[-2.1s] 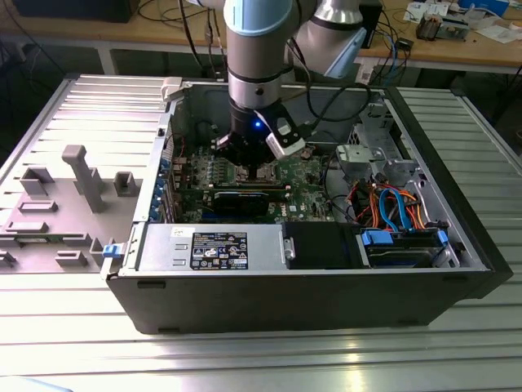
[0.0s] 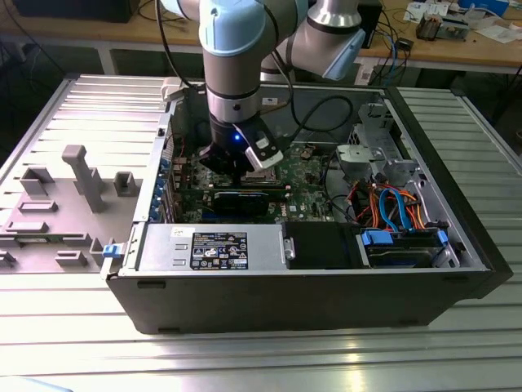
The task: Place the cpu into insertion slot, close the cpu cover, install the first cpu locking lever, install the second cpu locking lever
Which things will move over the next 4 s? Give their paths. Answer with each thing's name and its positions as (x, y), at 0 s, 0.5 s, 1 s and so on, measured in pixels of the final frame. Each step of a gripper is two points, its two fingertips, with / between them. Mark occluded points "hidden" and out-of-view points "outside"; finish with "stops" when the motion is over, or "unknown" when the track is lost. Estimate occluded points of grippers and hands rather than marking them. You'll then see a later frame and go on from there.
gripper: (237, 184)/(237, 184) (235, 182)/(235, 182) (235, 182)/(235, 182) (236, 181)/(235, 182) (237, 176)/(237, 176) (242, 175)/(242, 175) (246, 174)/(245, 174) (251, 171)/(251, 171) (254, 168)/(254, 168)

